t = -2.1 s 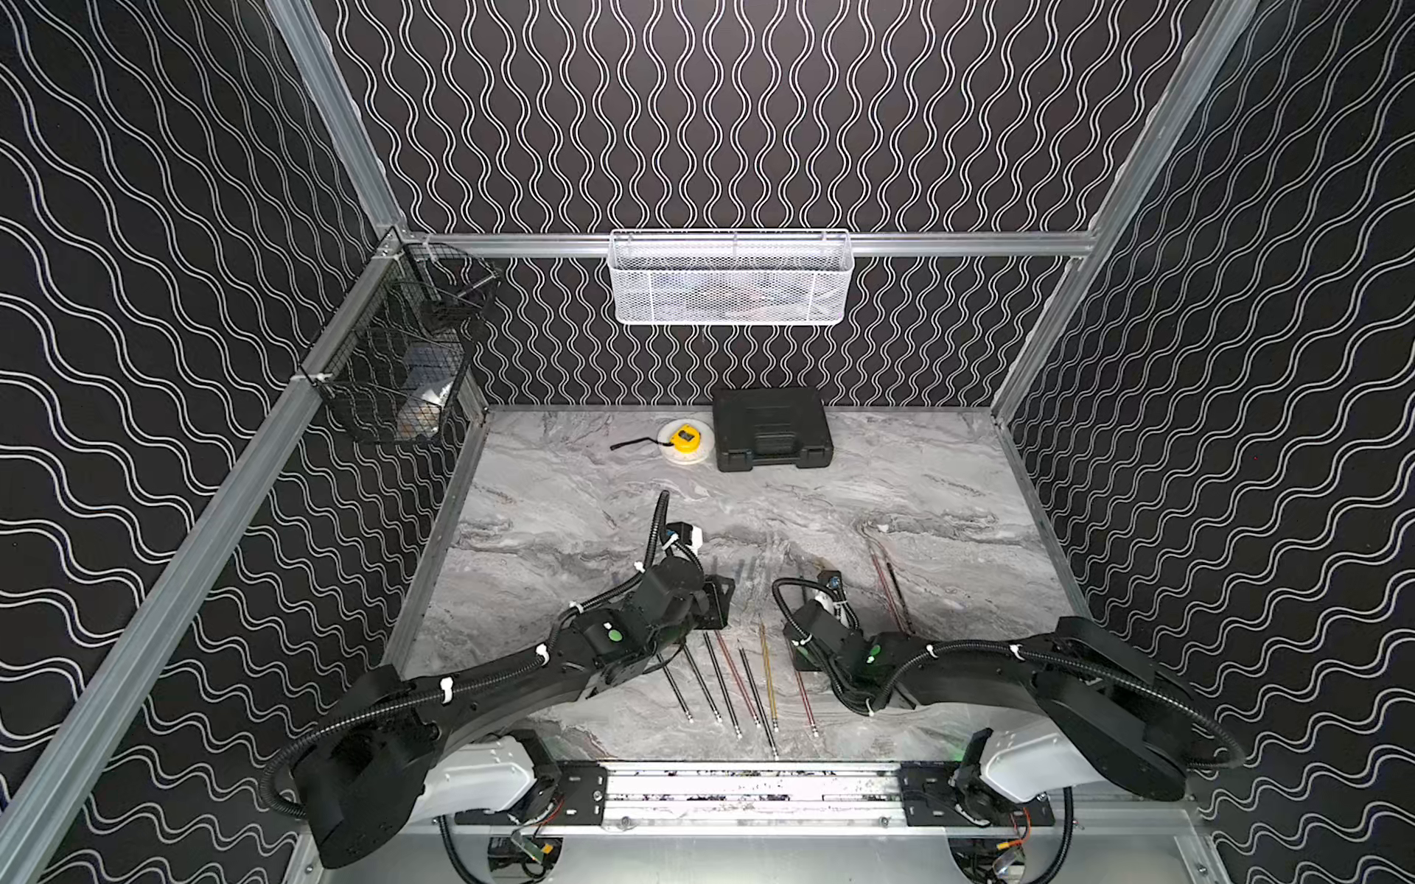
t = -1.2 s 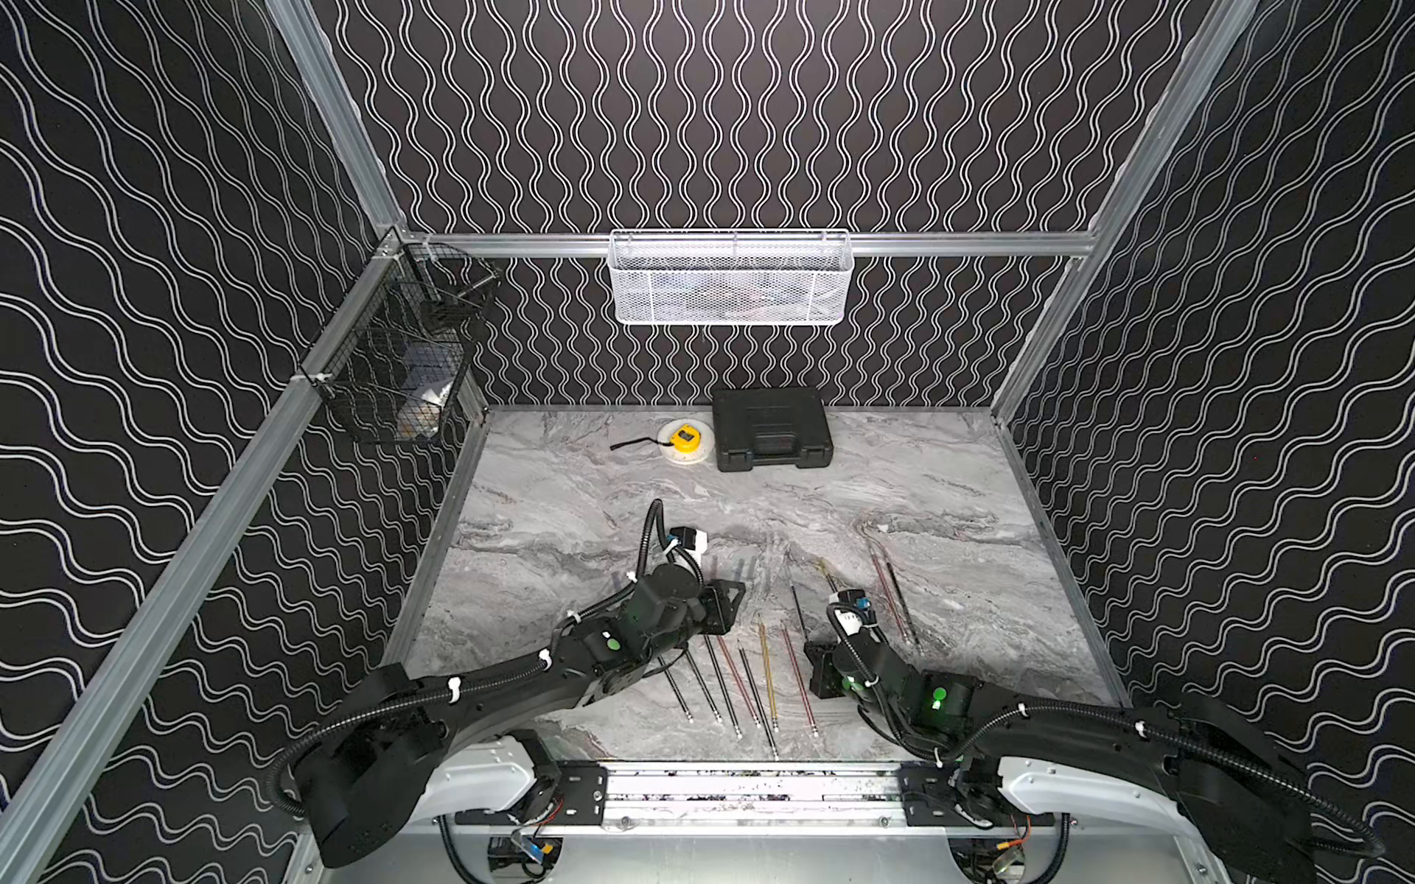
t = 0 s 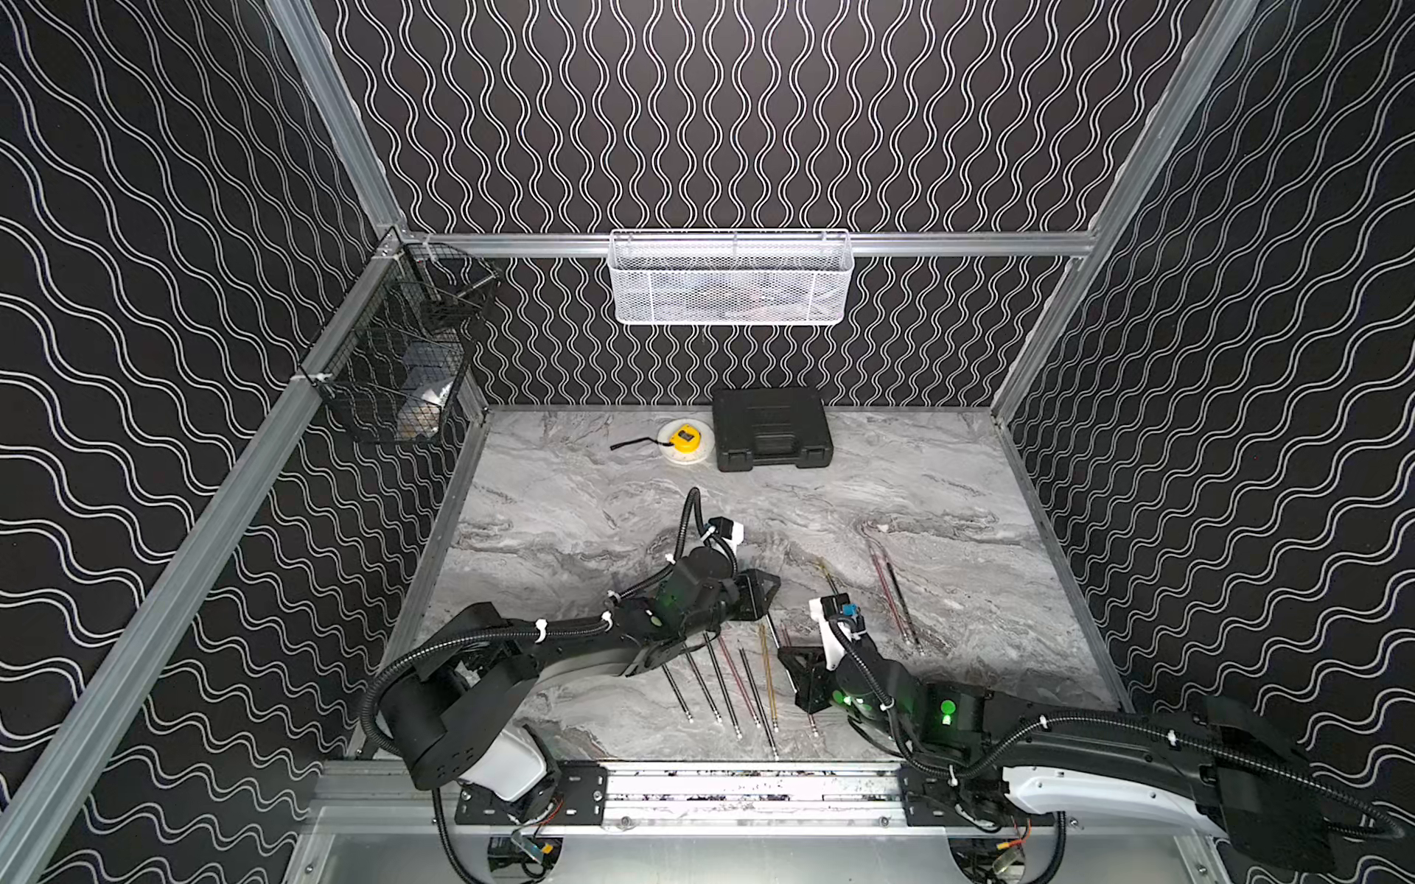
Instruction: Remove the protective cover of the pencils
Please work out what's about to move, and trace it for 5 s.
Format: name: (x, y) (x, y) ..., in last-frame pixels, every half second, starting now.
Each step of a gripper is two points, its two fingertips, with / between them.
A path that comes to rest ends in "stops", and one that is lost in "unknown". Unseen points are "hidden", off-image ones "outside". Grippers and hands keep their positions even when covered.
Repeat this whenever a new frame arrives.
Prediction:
dark blue pencil: (785, 650) (783, 652) (772, 650) (767, 640) (768, 635) (773, 638) (779, 641) (781, 644) (772, 639) stops
left gripper: (781, 579)/(767, 606) (778, 579)/(767, 601) (772, 581)/(761, 603) (769, 578)/(758, 600) (768, 575)/(759, 597) (773, 577)/(763, 598) (777, 579)/(766, 598) (779, 582)/(767, 600) (761, 575)/(752, 591) (744, 562)/(737, 576) (770, 564)/(759, 588)
right gripper: (778, 656)/(789, 650) (778, 661)/(789, 654) (763, 661)/(776, 654) (758, 648)/(772, 641) (759, 641)/(773, 635) (765, 642)/(778, 636) (770, 643)/(783, 638) (773, 644)/(786, 639) (763, 658)/(780, 651) (752, 669)/(772, 662) (765, 634)/(778, 630)

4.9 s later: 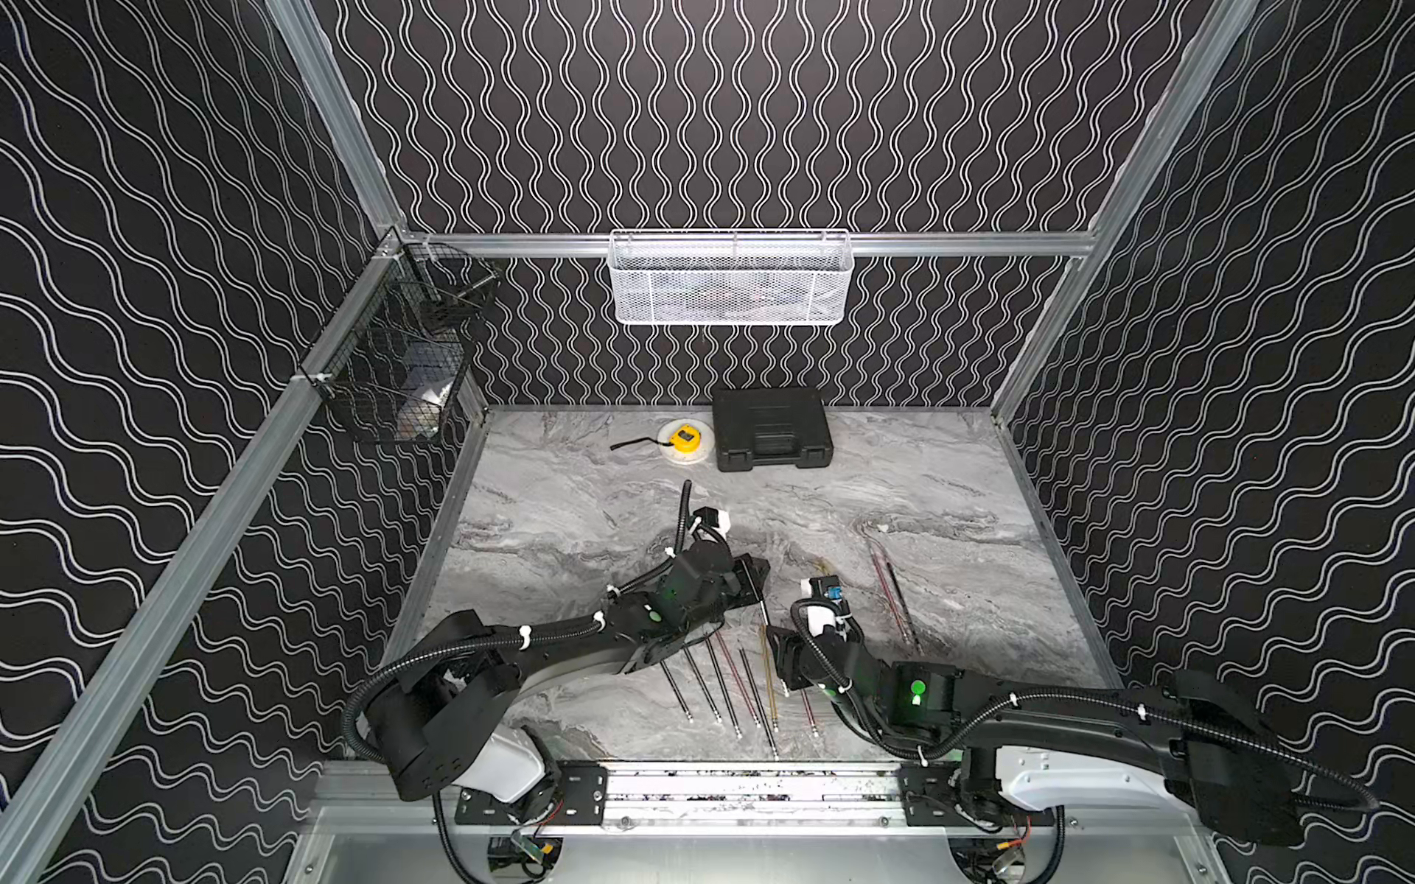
dark blue pencil: (769, 628) (776, 632) (778, 638) (772, 665) (810, 670) (830, 683) (823, 682) (811, 678) stops
left gripper: (769, 564)/(758, 588) (776, 570)/(767, 592) (778, 574)/(767, 594) (750, 546)/(742, 568) (762, 547)/(758, 569) (802, 571)/(797, 590) (811, 582)/(807, 597) (811, 583)/(807, 598) (809, 580)/(805, 596) stops
right gripper: (765, 634)/(778, 630) (763, 634)/(778, 630) (765, 638)/(780, 634) (761, 662)/(775, 657) (801, 667)/(814, 663) (819, 690)/(832, 685) (812, 685)/(827, 681) (804, 667)/(822, 665) (810, 649)/(828, 646) (816, 631)/(834, 627) (829, 628)/(847, 622)

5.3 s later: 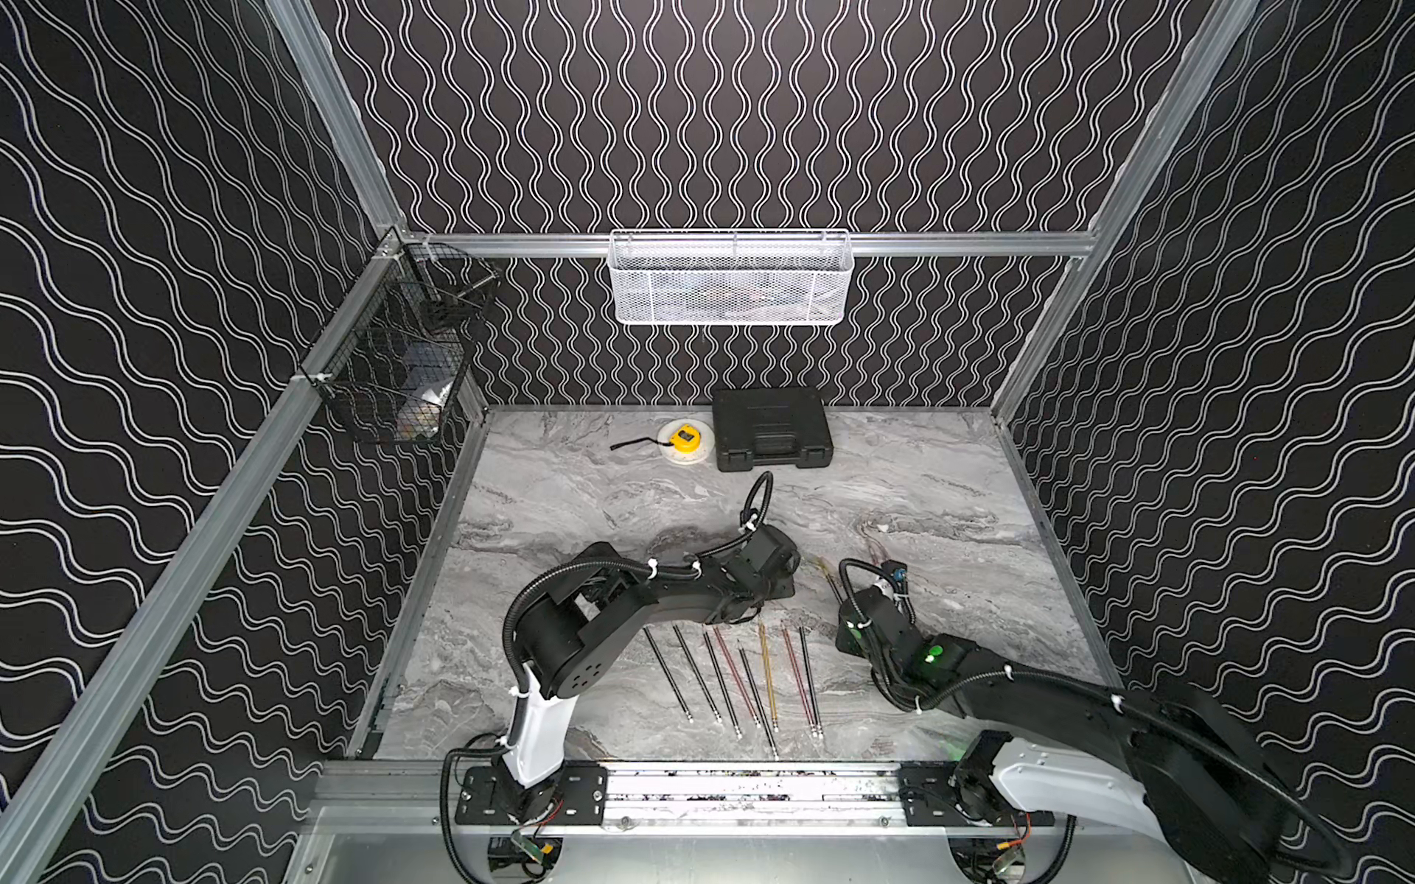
dark green pencil: (845, 610) (845, 614) (838, 627) (830, 632) (828, 635) (829, 639) (827, 644) (812, 649) (805, 652) (800, 653) (787, 655)
translucent yellow pencil cap: (823, 568) (827, 575) hidden hidden (829, 588) (825, 589) (816, 591) (798, 596) (791, 599) (788, 599) (774, 603)
left gripper: (794, 581)/(789, 597) (781, 583)/(776, 599) (765, 579)/(760, 602) (758, 575)/(753, 605) (762, 575)/(753, 608) (779, 575)/(764, 611) (799, 575)/(779, 612) (807, 577)/(788, 608) (806, 577)/(789, 601) (803, 577)/(788, 599) (788, 581)/(774, 603)
right gripper: (838, 630)/(856, 623) (831, 625)/(847, 621) (827, 633)/(840, 630) (817, 639)/(831, 637) (817, 642)/(831, 639) (821, 640)/(834, 636) (820, 637)/(831, 632) (805, 642)/(814, 635) (798, 645)/(807, 639) (794, 645)/(803, 639) (779, 643)/(790, 636)

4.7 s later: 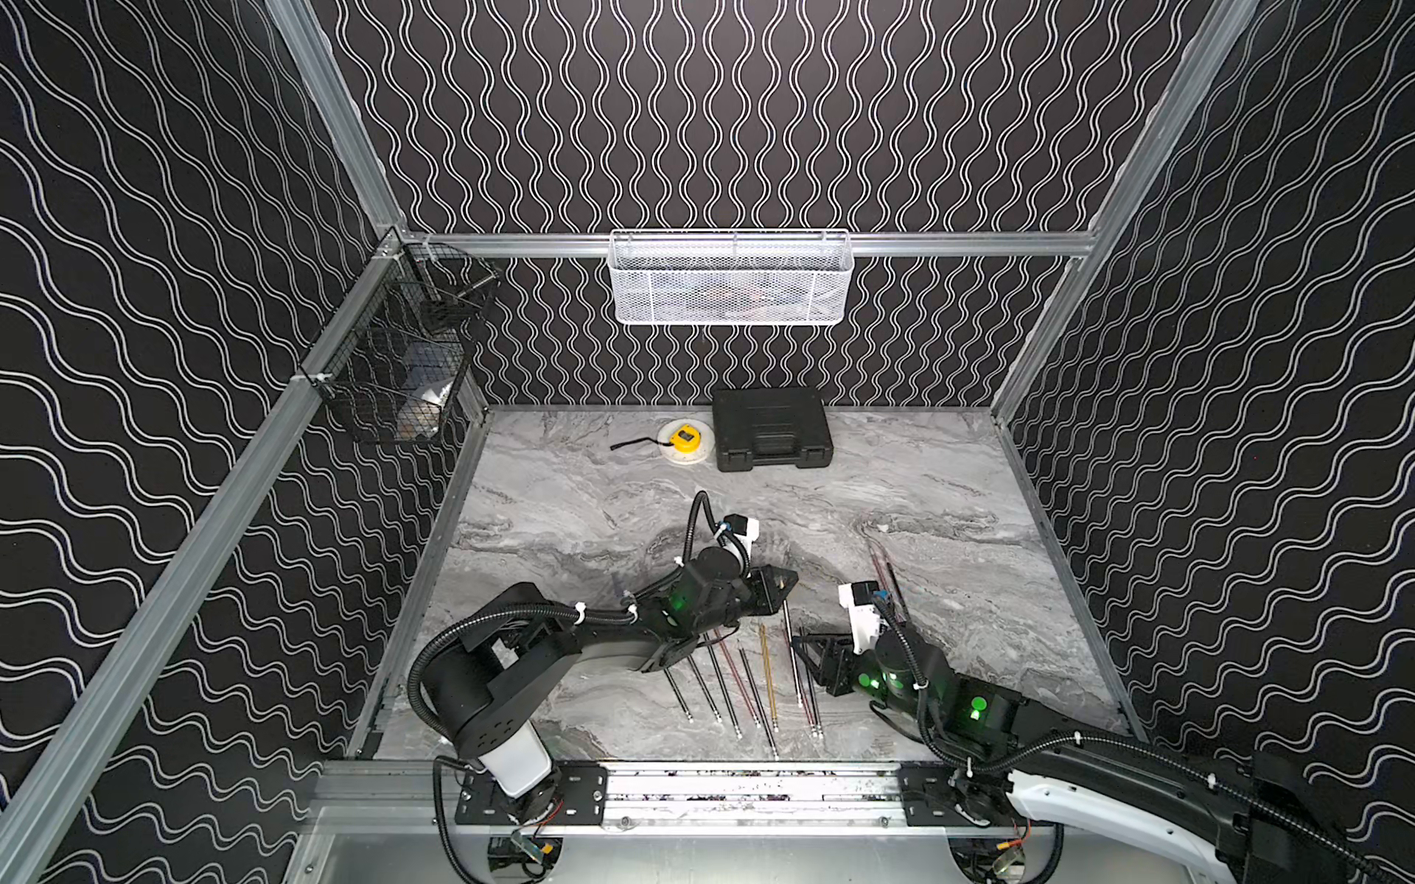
dark green pencil: (796, 654) (781, 656) (777, 655) (776, 657) (771, 674) (776, 678) (823, 666) stops
left gripper: (798, 577)/(785, 599) (781, 583)/(767, 606) (776, 583)/(764, 606) (775, 585)/(763, 606) (767, 579)/(756, 600) (758, 572)/(747, 597) (756, 572)/(745, 600) (756, 575)/(745, 603) (761, 576)/(750, 604) (786, 583)/(777, 607) (811, 591)/(803, 610)
right gripper: (789, 645)/(800, 639) (772, 641)/(783, 634) (767, 644)/(779, 638) (765, 647)/(778, 640) (760, 666)/(773, 660) (767, 670)/(780, 663) (815, 670)/(829, 665) (829, 672)/(843, 670) (822, 670)/(839, 668) (839, 651)/(857, 648) (857, 632)/(875, 628)

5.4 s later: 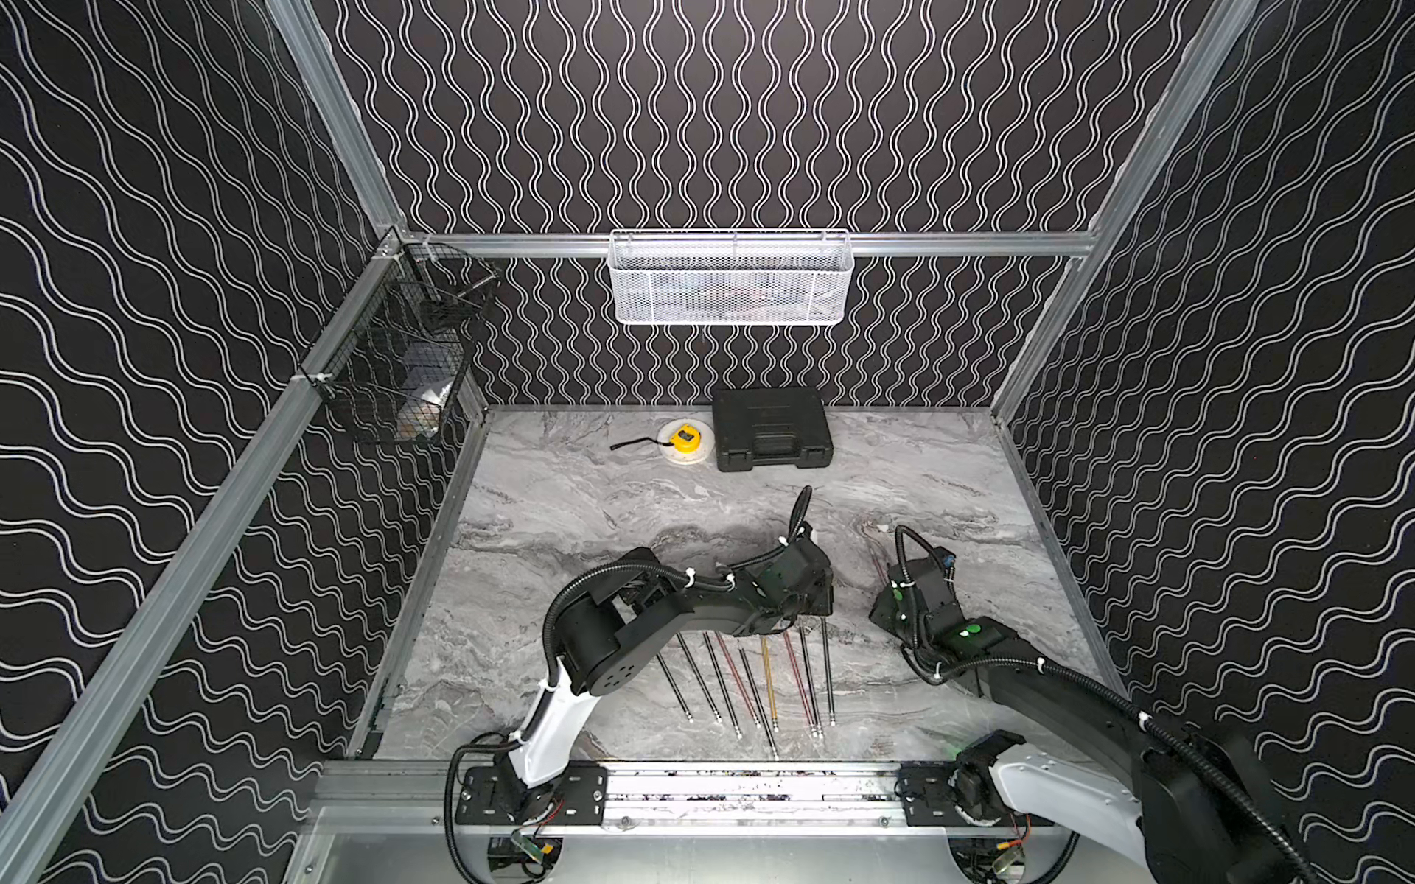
red pencil: (884, 586) (884, 586) (884, 586) (882, 592) (856, 594) (845, 601) (831, 604) (823, 597) (826, 593) (835, 599) (843, 605)
translucent yellow pencil cap: hidden hidden hidden (836, 590) (836, 590) (818, 589) (803, 588) stops
left gripper: (831, 597)/(825, 612) (830, 591)/(823, 606) (829, 581)/(823, 601) (814, 579)/(809, 608) (805, 579)/(800, 608) (792, 578)/(787, 610) (782, 576)/(775, 612) (779, 576)/(771, 612) (776, 577)/(767, 612) stops
right gripper: (871, 617)/(889, 612) (874, 607)/(891, 602) (876, 599)/(891, 594) (873, 606)/(887, 601) (851, 597)/(862, 592) (838, 610)/(850, 606) (823, 620)/(837, 616) (816, 614)/(829, 610) (817, 608)/(830, 604) (827, 611)/(839, 605) (836, 613)/(848, 607)

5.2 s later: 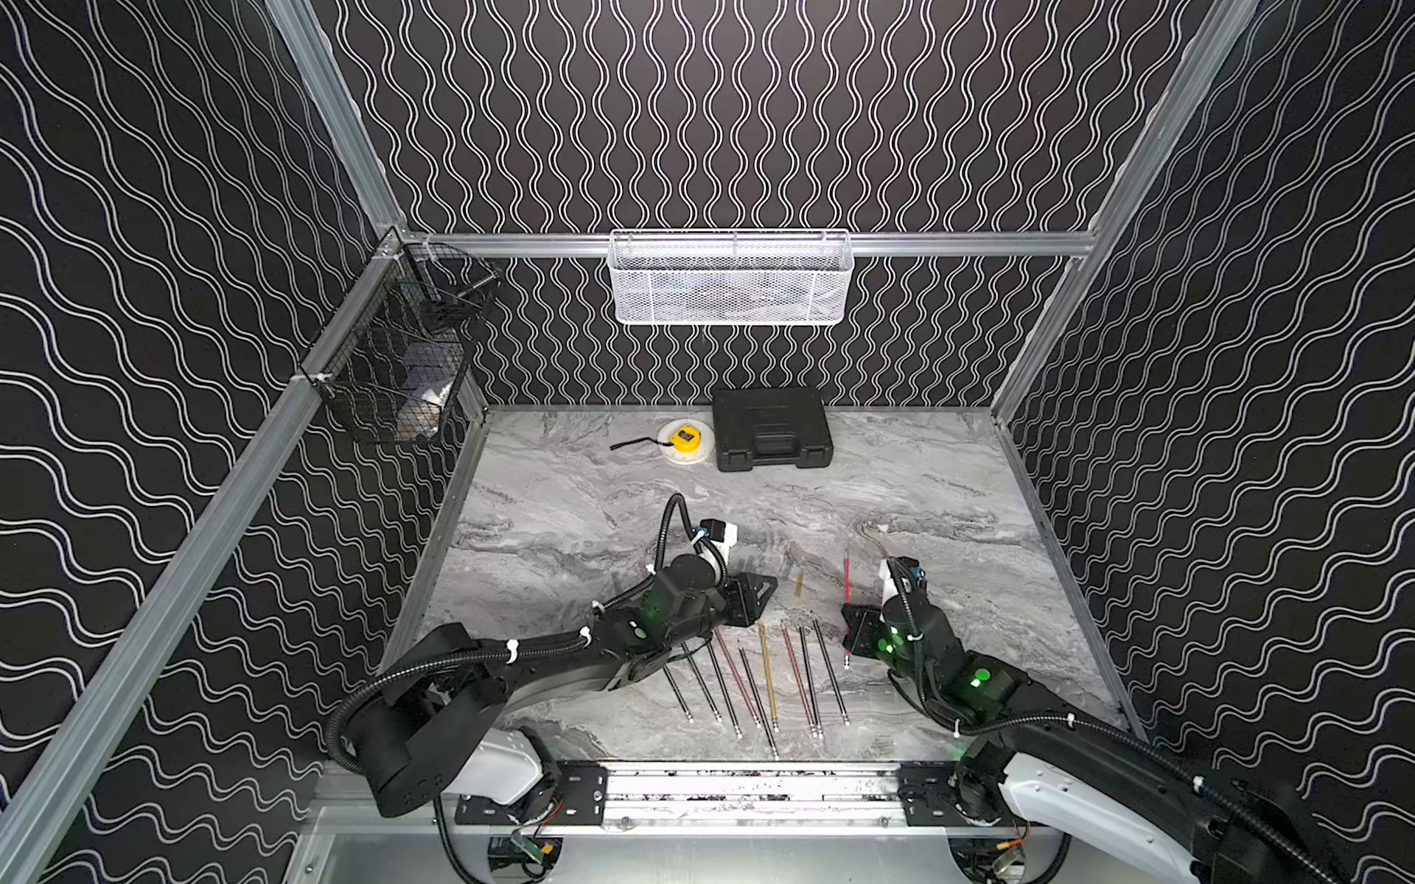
red pencil: (847, 608) (827, 620) (809, 630) (803, 636) (798, 641) (785, 644) (781, 647) (778, 655) (774, 661) stops
left gripper: (778, 579)/(758, 617) (801, 575)/(779, 612) (820, 570)/(798, 606) (805, 568)/(789, 594) (803, 568)/(787, 594) (791, 573)/(777, 598) (786, 575)/(771, 600) (779, 576)/(763, 604) (774, 570)/(758, 599) (762, 566)/(750, 596) (756, 564)/(745, 594)
right gripper: (840, 614)/(851, 608) (819, 624)/(830, 617) (800, 630)/(811, 623) (796, 636)/(807, 630) (792, 641)/(803, 634) (777, 638)/(788, 633) (769, 639)/(781, 634) (766, 649)/(779, 643) (761, 656)/(776, 650) stops

